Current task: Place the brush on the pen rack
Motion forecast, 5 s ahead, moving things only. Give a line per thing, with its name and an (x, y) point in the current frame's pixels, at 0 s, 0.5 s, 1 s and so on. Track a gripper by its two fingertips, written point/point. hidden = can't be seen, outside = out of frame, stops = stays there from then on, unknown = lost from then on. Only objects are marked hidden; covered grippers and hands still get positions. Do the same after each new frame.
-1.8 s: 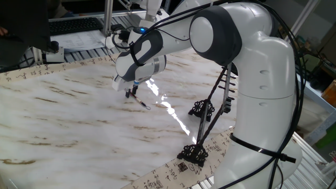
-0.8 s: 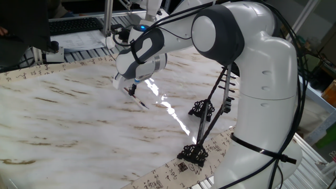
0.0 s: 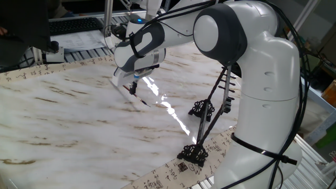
calligraphy brush: (135, 95) (135, 92) (138, 89) (140, 89) (142, 90) (146, 89) (149, 89) (151, 89) stops
gripper: (133, 93)/(133, 93) (134, 92)/(134, 92) (137, 88)/(137, 88) (140, 88)/(140, 88) (142, 90)/(142, 90) (147, 89)/(147, 89) (150, 88)/(150, 88) (152, 89)/(152, 89) (154, 90)/(154, 90) stops

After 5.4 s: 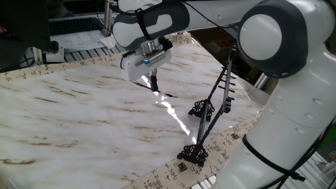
calligraphy brush: (153, 90) (153, 90) (153, 90) (154, 89) (154, 90) (155, 90) (158, 92) (162, 95) (168, 95) (173, 96) (174, 96)
gripper: (156, 90)/(156, 90) (156, 90)/(156, 90) (156, 90)/(156, 90) (156, 90)/(156, 90) (155, 90)/(155, 90) (156, 90)/(156, 90) (157, 91)/(157, 91) (161, 94)/(161, 94) (166, 96)/(166, 96) (173, 96)/(173, 96) (174, 97)/(174, 97)

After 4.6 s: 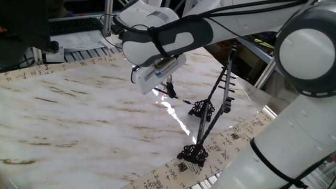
calligraphy brush: (173, 96) (174, 96) (177, 89) (181, 81) (187, 75) (190, 74) (192, 74) (195, 74) (197, 74) stops
gripper: (174, 96)/(174, 96) (174, 97)/(174, 97) (178, 92)/(178, 92) (183, 83)/(183, 83) (189, 76)/(189, 76) (191, 74)/(191, 74) (193, 74)/(193, 74) (195, 74)/(195, 74) (197, 74)/(197, 74) stops

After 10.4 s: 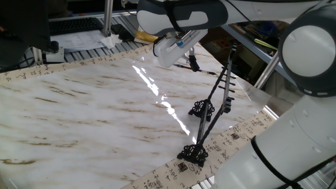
calligraphy brush: (195, 70) (195, 69) (196, 67) (195, 62) (194, 58) (193, 59) (194, 60) (195, 61) (196, 63) (198, 64) (198, 65)
gripper: (197, 70)/(197, 70) (197, 70)/(197, 70) (197, 69)/(197, 69) (198, 63)/(198, 63) (196, 59)/(196, 59) (195, 59)/(195, 59) (195, 61)/(195, 61) (197, 63)/(197, 63) (199, 66)/(199, 66) (200, 66)/(200, 66) (201, 67)/(201, 67)

